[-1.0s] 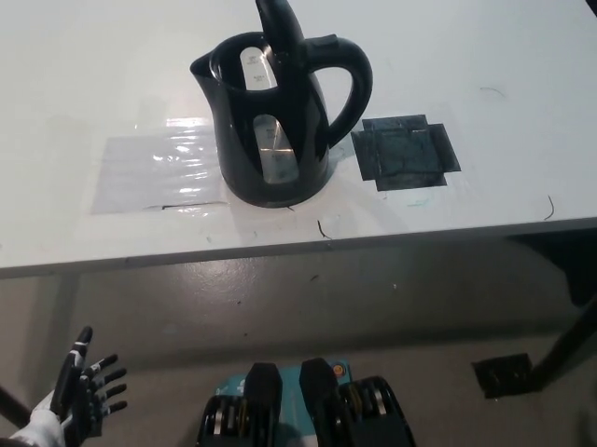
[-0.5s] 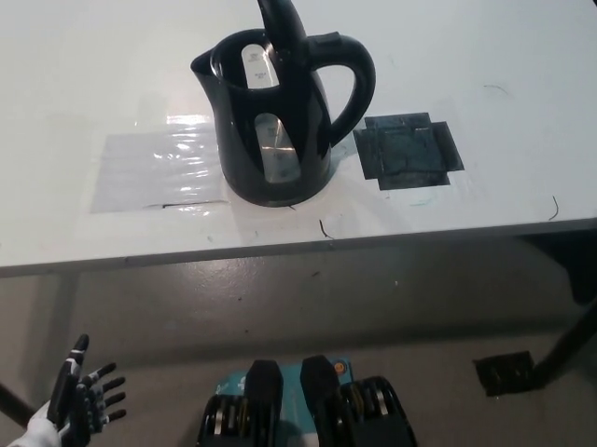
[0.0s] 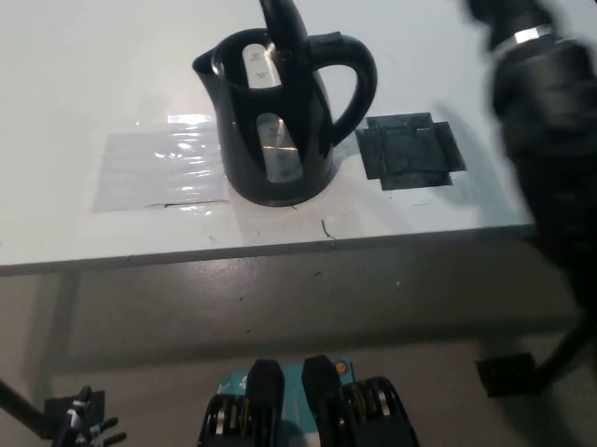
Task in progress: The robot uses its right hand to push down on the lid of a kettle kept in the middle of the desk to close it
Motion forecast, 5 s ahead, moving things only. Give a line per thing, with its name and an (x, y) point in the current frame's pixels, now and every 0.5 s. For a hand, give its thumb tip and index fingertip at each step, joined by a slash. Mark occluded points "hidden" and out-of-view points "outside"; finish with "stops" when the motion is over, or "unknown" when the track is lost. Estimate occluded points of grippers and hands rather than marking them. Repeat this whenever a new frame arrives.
black kettle lid: (282, 20) (282, 20) (282, 20) (282, 20) hidden (263, 43) (259, 52) (257, 57) stops
left robot hand: (87, 387)/(117, 421) (88, 401)/(118, 428) (99, 403)/(129, 436) (104, 407)/(132, 443) (115, 411)/(139, 445) (119, 409)/(144, 445) (120, 412)/(145, 445) (120, 411)/(144, 445) (115, 411)/(140, 445) (109, 413)/(134, 445) (85, 413)/(111, 445)
right robot hand: outside (301, 2)/(334, 0) (311, 2)/(326, 0) outside outside (177, 1)/(201, 0) (203, 19)/(231, 0) (218, 35)/(249, 0) (227, 37)/(262, 0) (267, 10)/(324, 0) (369, 31)/(411, 0)

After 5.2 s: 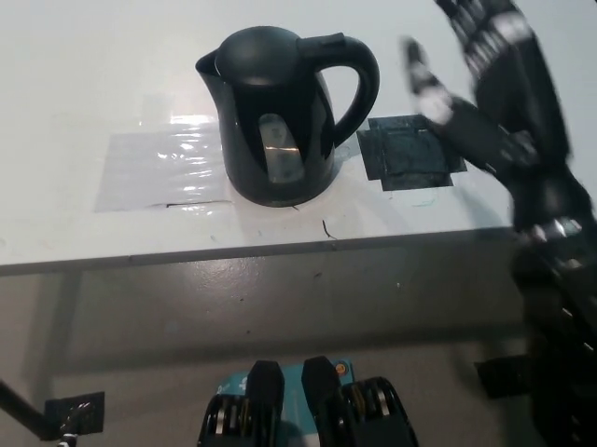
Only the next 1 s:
left robot hand: (76, 413)/(103, 445) (60, 416)/(92, 445) outside
right robot hand: (409, 40)/(446, 0) (493, 157)/(534, 82) (519, 290)/(550, 232)

